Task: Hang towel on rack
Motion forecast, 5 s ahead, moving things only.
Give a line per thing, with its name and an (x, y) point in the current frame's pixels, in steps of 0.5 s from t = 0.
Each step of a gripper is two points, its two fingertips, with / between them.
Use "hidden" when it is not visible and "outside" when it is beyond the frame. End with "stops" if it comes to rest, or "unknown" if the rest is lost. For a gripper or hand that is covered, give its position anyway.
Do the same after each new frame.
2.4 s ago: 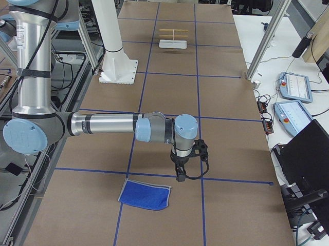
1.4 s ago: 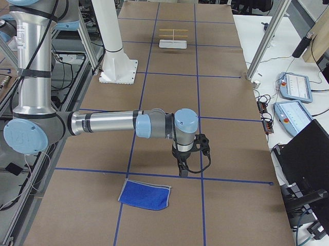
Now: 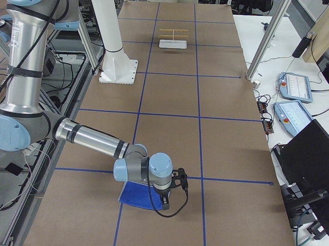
blue towel: (145, 195) (145, 195) (145, 195) (146, 196) (147, 197) (153, 193) (169, 170) (189, 139) (202, 111) (198, 87) (194, 72)
robot's left gripper: outside outside outside outside outside outside outside outside outside (199, 1)/(191, 1) (194, 17)/(186, 15)
robot's right gripper: (162, 186)/(166, 204) (156, 195)/(159, 214) (157, 194)/(160, 212) (158, 197)/(161, 213) (160, 202)/(161, 208) (167, 197)/(167, 198) (184, 172)/(184, 173) (201, 136)/(202, 136) (210, 94)/(211, 94) (203, 71)/(204, 71) (195, 56)/(196, 56)

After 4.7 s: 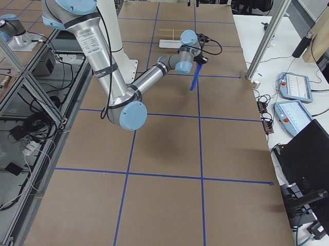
blue towel: (196, 77) (192, 69) (188, 61) (184, 54) (184, 52) (184, 51) (184, 49) (185, 46) hidden hidden hidden
robot's left gripper: (198, 7)/(190, 7) (192, 22)/(184, 20) (194, 27)/(186, 25) (192, 30)/(185, 28) (190, 33)/(184, 31) (188, 34)/(184, 32) (185, 35)/(184, 34) (185, 35)/(184, 35) (186, 32)/(186, 32) (188, 29)/(188, 29) (188, 27)/(188, 27)
robot's right gripper: (200, 64)/(201, 64) (193, 51)/(194, 51) (187, 44)/(188, 44) (186, 42)/(186, 42) (186, 40)/(186, 40) (186, 39)/(186, 39) (186, 39)/(187, 39) (186, 38)/(188, 39) (182, 34)/(189, 39) (193, 50)/(200, 58) (206, 67)/(211, 78)

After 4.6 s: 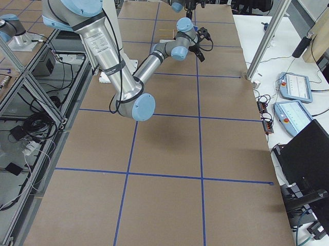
robot's left gripper: (188, 29)/(188, 29) (187, 27)/(187, 27) (181, 25)/(181, 25) (181, 23)/(181, 23) (180, 23)/(180, 23) (181, 18)/(180, 17) (187, 10)/(186, 10) outside/(192, 1) outside outside outside
robot's right gripper: (195, 52)/(202, 61) (208, 70)/(212, 81) (214, 94)/(218, 106) (209, 123)/(214, 137) (204, 134)/(211, 149) (201, 141)/(207, 156) (192, 155)/(197, 172) (187, 162)/(190, 179) (186, 163)/(189, 181) stops

